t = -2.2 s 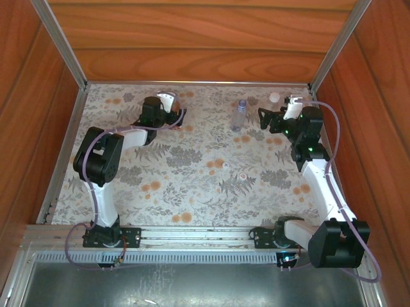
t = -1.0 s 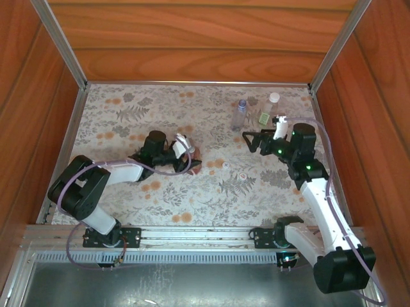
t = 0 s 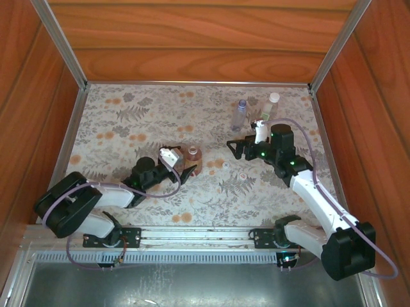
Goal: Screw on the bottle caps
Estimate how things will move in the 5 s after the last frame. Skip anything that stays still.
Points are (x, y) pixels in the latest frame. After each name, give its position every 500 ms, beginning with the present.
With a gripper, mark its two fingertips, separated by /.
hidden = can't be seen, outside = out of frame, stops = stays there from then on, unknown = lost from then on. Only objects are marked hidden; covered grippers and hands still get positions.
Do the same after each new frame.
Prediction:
clear bottle with red label: (193, 161) (195, 162) (197, 164) (200, 165) (202, 168) (202, 168) stops
robot's left gripper: (182, 148)/(197, 166) (190, 149)/(204, 165) (193, 152)/(203, 164) (201, 156)/(207, 169) (203, 159)/(207, 172) (203, 159)/(207, 171) stops
robot's right gripper: (227, 143)/(244, 139) (225, 149)/(242, 145) (227, 148)/(244, 143) (224, 161)/(241, 156) (221, 169)/(234, 165) (221, 166)/(230, 163) (222, 164)/(228, 163) (223, 164)/(229, 163) (222, 157)/(228, 155) (214, 146)/(220, 142) (201, 150)/(207, 146)

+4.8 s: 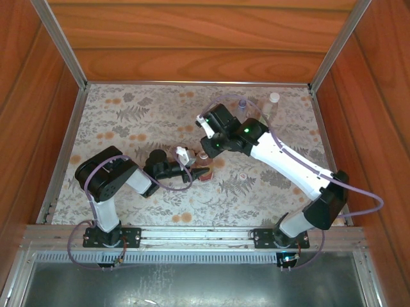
robot's right gripper: (204, 146)/(210, 142) (200, 150)/(205, 146) (199, 154)/(205, 149) (201, 153)/(208, 148) (201, 153)/(208, 148) (199, 154)/(211, 147) (204, 151)/(212, 146) (204, 150)/(210, 147) (203, 150)/(211, 146) (200, 154)/(210, 147) (202, 154)/(208, 149)

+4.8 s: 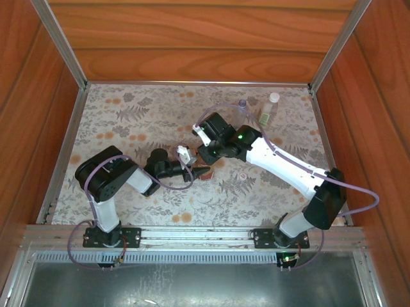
robot's right gripper: (201, 155)/(208, 149) (202, 153)/(208, 149) (202, 153)/(208, 150) (202, 151)/(208, 148) (203, 155)/(208, 150) (203, 151)/(208, 148) (201, 153)/(213, 147) (206, 149)/(212, 147) (205, 149)/(213, 146) (202, 147)/(213, 140) (203, 147)/(210, 144)

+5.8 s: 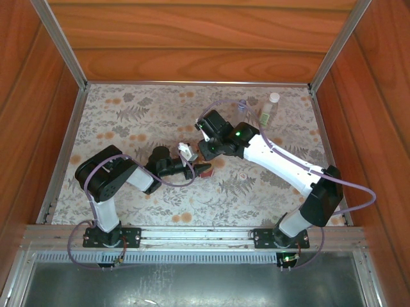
robot's right gripper: (203, 149)/(210, 146) (202, 152)/(207, 147) (202, 156)/(204, 151) (202, 158)/(203, 152) (201, 154)/(204, 149) (199, 155)/(207, 148) (199, 152)/(211, 142) (204, 146)/(208, 144) (204, 147)/(205, 147) (208, 157)/(209, 157) (208, 152)/(211, 151)

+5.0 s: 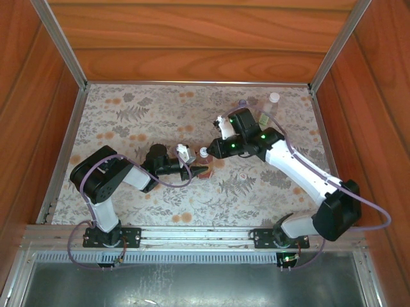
clear bottle with red label: (204, 164) (204, 164) (204, 164) (204, 164) (203, 164) (201, 165) (199, 166) (196, 164) (192, 157) (193, 167) (195, 177)
white bottle cap: (204, 151) (204, 151) (204, 151) (204, 151) (203, 152) (203, 157) (202, 161) (201, 159) (201, 150) (202, 162) (202, 173)
robot's left gripper: (204, 156)/(207, 167) (204, 156)/(207, 167) (205, 155)/(208, 167) (205, 156)/(208, 167) (204, 156)/(207, 167) (203, 159)/(205, 172) (201, 160)/(203, 173) (199, 159)/(201, 172) (193, 148)/(199, 160) (196, 159)/(200, 173) (198, 169)/(199, 183)
robot's right gripper: (207, 152)/(211, 151) (207, 151)/(208, 151) (207, 151)/(212, 150) (207, 152)/(208, 152) (209, 161)/(218, 155) (209, 174)/(210, 156) (203, 167)/(203, 156) (201, 163)/(202, 156) (199, 151)/(207, 148) (213, 176)/(215, 155) (206, 180)/(202, 165)

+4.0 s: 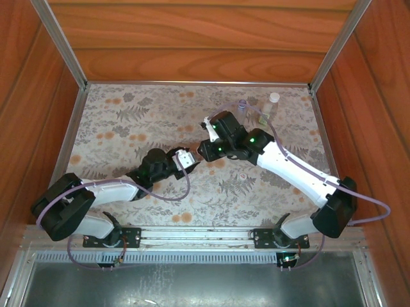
clear bottle with red label: (192, 157) (193, 167) (195, 177) (194, 174) (190, 161) (193, 161) (195, 180) (195, 187) (189, 167) (190, 159) (196, 171)
white bottle cap: (201, 150) (202, 162) (202, 173) (199, 172) (199, 157) hidden (201, 177) (199, 184) (195, 163) (195, 154) (197, 165)
robot's left gripper: (193, 148)/(199, 160) (196, 159)/(200, 172) (198, 169)/(199, 183) (197, 169)/(198, 183) (193, 155)/(197, 168) (195, 156)/(198, 168) (199, 174)/(199, 188) (200, 182)/(198, 196) (193, 162)/(196, 175) (187, 143)/(193, 154) (197, 162)/(199, 175)
robot's right gripper: (200, 151)/(207, 148) (213, 176)/(215, 155) (207, 180)/(202, 165) (201, 177)/(199, 169) (197, 162)/(201, 156) (197, 161)/(212, 155) (207, 187)/(204, 167) (200, 190)/(197, 181) (194, 169)/(195, 161) (192, 143)/(198, 140) (193, 169)/(199, 149)

